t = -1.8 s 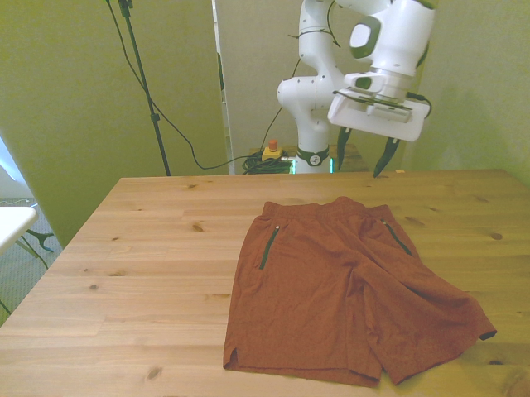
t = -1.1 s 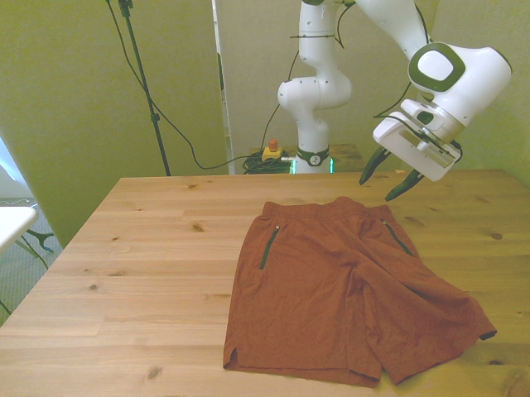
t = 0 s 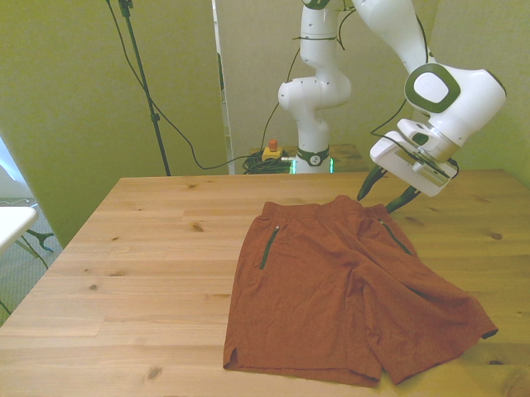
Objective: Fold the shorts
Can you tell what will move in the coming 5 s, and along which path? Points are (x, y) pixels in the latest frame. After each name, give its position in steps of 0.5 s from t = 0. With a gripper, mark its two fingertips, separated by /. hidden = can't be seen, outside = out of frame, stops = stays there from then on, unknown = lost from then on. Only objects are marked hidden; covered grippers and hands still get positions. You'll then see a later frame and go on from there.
rust-orange shorts: (342, 298) (342, 298) (343, 298) (343, 298) (346, 294) (349, 288) (344, 281) (317, 271) stops
gripper: (361, 197)/(385, 210) (360, 197)/(383, 209) (365, 202)/(376, 208) (367, 205)/(369, 206) (384, 195)/(384, 195) (386, 177)/(386, 177) (350, 146)/(350, 146) (273, 157)/(273, 157) (256, 172)/(256, 172) (250, 184)/(253, 183) (241, 147)/(259, 145)

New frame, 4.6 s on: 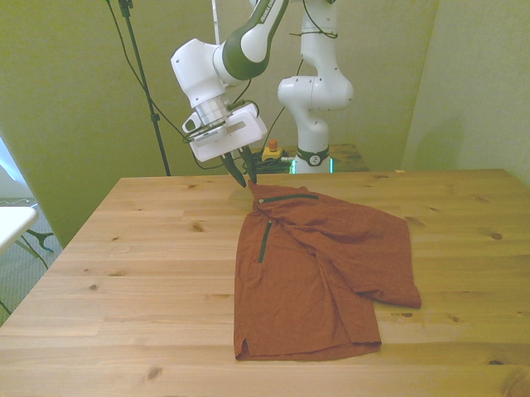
gripper: (246, 183)/(252, 181) (255, 143)/(278, 144) (303, 158)/(332, 172) (327, 170)/(350, 188) (368, 192)/(389, 206) (396, 207)/(415, 219) (399, 209)/(418, 220) (383, 213)/(405, 225) (368, 216)/(392, 229) (364, 217)/(389, 230) (370, 221)/(388, 230)

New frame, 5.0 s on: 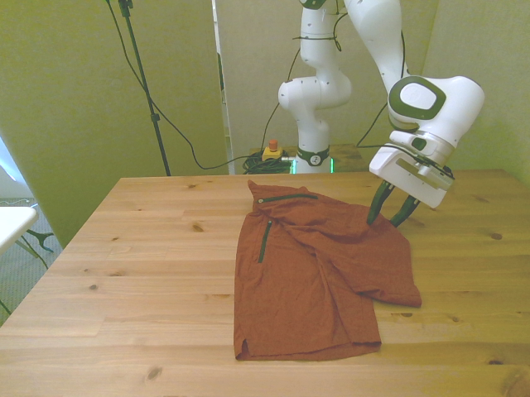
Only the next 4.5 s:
rust-orange shorts: (314, 273) (314, 273) (310, 273) (304, 272) (298, 277) (295, 282) (294, 283) (295, 290) stops
gripper: (370, 221)/(388, 230) (379, 226)/(387, 230) (369, 226)/(369, 226) (333, 203)/(333, 203) (296, 212)/(296, 212) (257, 235)/(257, 235) (256, 266)/(256, 266) (252, 286)/(252, 286) (275, 264)/(299, 270) (314, 198)/(354, 202)

